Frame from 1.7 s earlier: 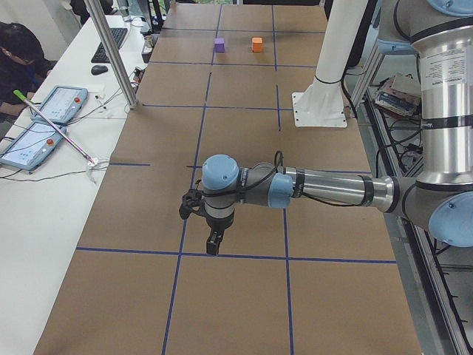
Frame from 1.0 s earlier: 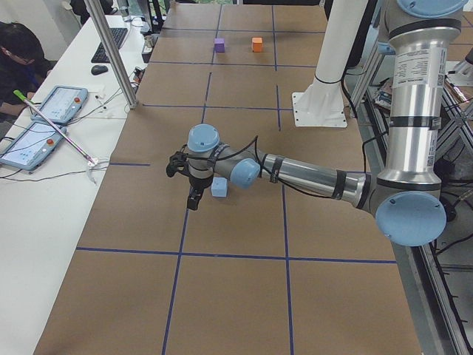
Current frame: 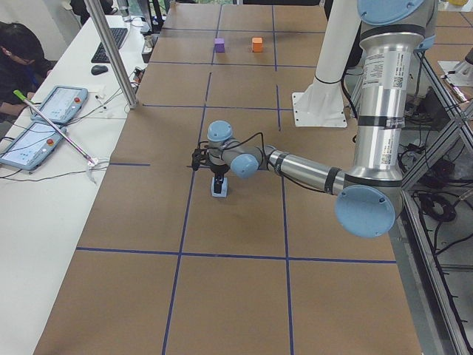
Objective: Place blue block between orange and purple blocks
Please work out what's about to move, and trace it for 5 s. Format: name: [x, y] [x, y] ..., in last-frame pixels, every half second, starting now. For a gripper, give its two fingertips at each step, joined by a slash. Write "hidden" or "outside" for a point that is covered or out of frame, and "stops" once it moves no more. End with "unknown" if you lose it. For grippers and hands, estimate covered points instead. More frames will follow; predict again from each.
light blue block: [219, 187] [217, 178] [215, 169] [216, 155] [225, 125] [232, 102] stops
left gripper: [218, 193]/[220, 186] [216, 184]/[218, 176] [214, 175]/[216, 167] [214, 161]/[216, 154] [224, 130]/[225, 123] [231, 107]/[231, 101] [225, 107]/[225, 101] [214, 123]/[217, 116] [190, 179]/[199, 164] [192, 234]/[196, 221] [202, 245]/[207, 233]
right gripper: outside outside outside outside outside outside outside outside [225, 30]/[225, 27] [228, 49]/[228, 44] [230, 74]/[231, 69]

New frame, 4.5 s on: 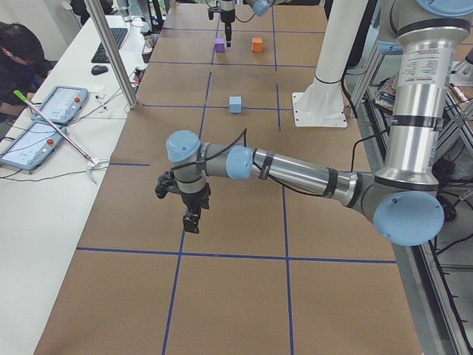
light blue block: [235, 104] [235, 104] [235, 104] [235, 104] [234, 103] [231, 99] [224, 75] [225, 44] [231, 43] [236, 43] [237, 45]
left gripper: [191, 233]/[196, 220] [201, 244]/[206, 232] [211, 255]/[216, 244] stops
right gripper: [228, 47]/[228, 43] [230, 73]/[231, 68] [232, 97]/[233, 92] [234, 104]/[235, 98] [234, 107]/[235, 101] [231, 103]/[232, 97] [224, 79]/[224, 74] [226, 47]/[225, 43] [232, 46]/[232, 42] [235, 42]/[235, 38] [234, 33]/[234, 30]

